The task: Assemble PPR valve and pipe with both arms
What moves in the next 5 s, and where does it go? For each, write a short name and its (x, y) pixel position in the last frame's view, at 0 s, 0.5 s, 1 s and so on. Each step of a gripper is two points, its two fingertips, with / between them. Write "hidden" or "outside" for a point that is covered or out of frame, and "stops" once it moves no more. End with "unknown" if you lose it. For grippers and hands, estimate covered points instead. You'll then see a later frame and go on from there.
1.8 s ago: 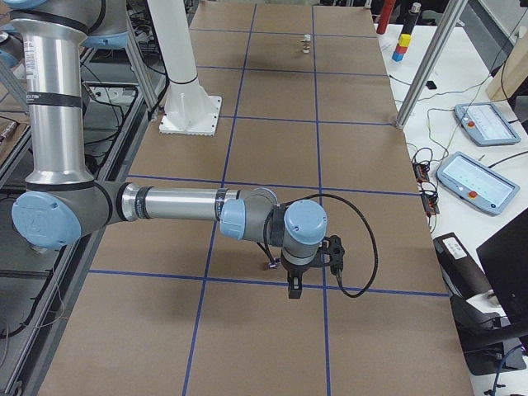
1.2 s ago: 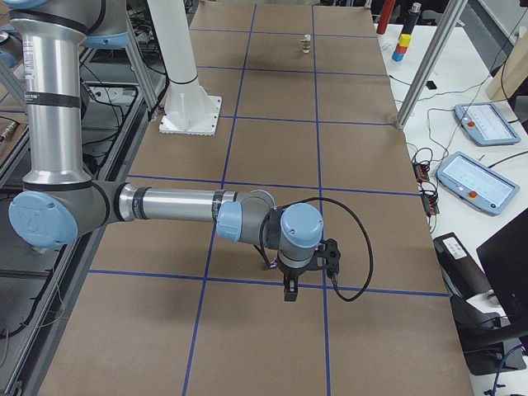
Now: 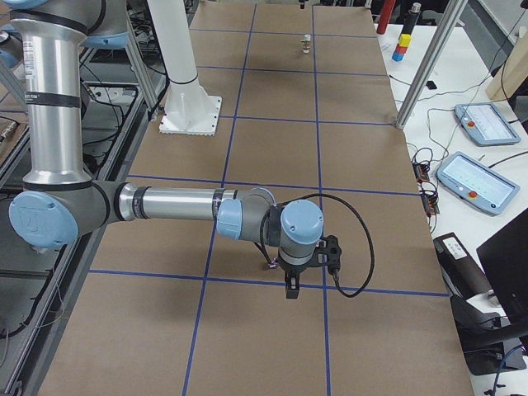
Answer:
white and brass PPR valve: (306, 44) (306, 44) (306, 44) (306, 44) (306, 44) (306, 44) (306, 44) (307, 43) (304, 52) (300, 66) (297, 88)
robot's left gripper: (304, 6)/(300, 13) (302, 25)/(300, 32) (305, 35)/(303, 42) (306, 38)/(304, 46) (306, 39)/(305, 47) (306, 41)/(304, 48) (305, 43)/(304, 48) (306, 44)/(305, 48) (311, 39)/(310, 43) (301, 60)/(301, 65) (299, 86)/(300, 91)

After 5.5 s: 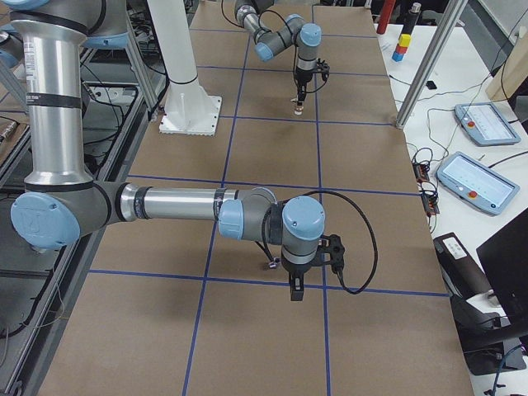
robot's left gripper: (299, 101)/(299, 107) (299, 108)/(299, 114) (298, 108)/(298, 114) (296, 109)/(296, 115) (295, 110)/(295, 116) (295, 107)/(295, 117) (301, 89)/(302, 100) (300, 60)/(298, 70) (298, 55)/(295, 65) stops
robot's right gripper: (293, 262)/(295, 293) (293, 263)/(294, 294) (293, 263)/(294, 294) (293, 263)/(295, 294) (293, 263)/(295, 294) (294, 262)/(296, 294) (292, 263)/(294, 294) (274, 267)/(279, 297) (266, 252)/(273, 278) (268, 239)/(273, 264) (271, 243)/(276, 268)

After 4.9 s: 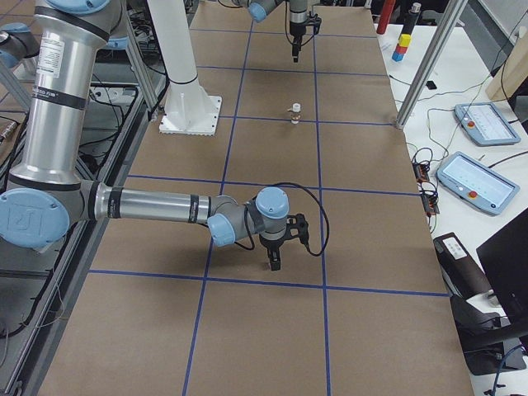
robot's right gripper: (270, 241)/(274, 266) (276, 246)/(281, 270) (275, 249)/(282, 272) (274, 251)/(280, 270) (272, 255)/(277, 270) (273, 257)/(276, 268) stops

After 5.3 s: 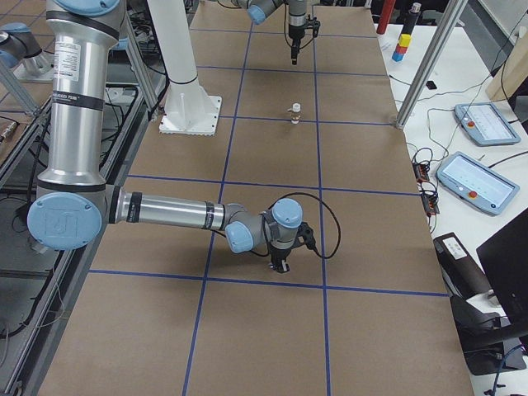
small chrome pipe fitting: (275, 265) (287, 258) (316, 201) (333, 148) (316, 117) (305, 99) (300, 99) (297, 100) stops
robot's right gripper: (274, 262)/(277, 268) (285, 255)/(287, 262) (327, 197)/(329, 204) (333, 138)/(333, 143) (313, 101)/(312, 105) (303, 95)/(302, 98) (299, 95)/(298, 99) stops

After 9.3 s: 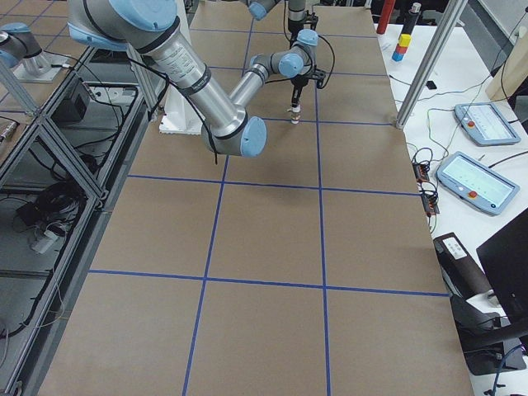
robot's left gripper: (295, 50)/(292, 60) (295, 50)/(292, 60) (295, 50)/(292, 60) (295, 49)/(292, 60) (305, 28)/(301, 37) outside/(305, 6) outside outside outside stops
robot's right gripper: (295, 104)/(294, 107) (295, 104)/(294, 107) (295, 101)/(293, 108) (297, 92)/(294, 104) (305, 85)/(301, 99) (308, 148)/(313, 166) (306, 221)/(314, 247) (297, 249)/(303, 277) (298, 250)/(300, 279) (300, 246)/(302, 275) (300, 245)/(302, 274)

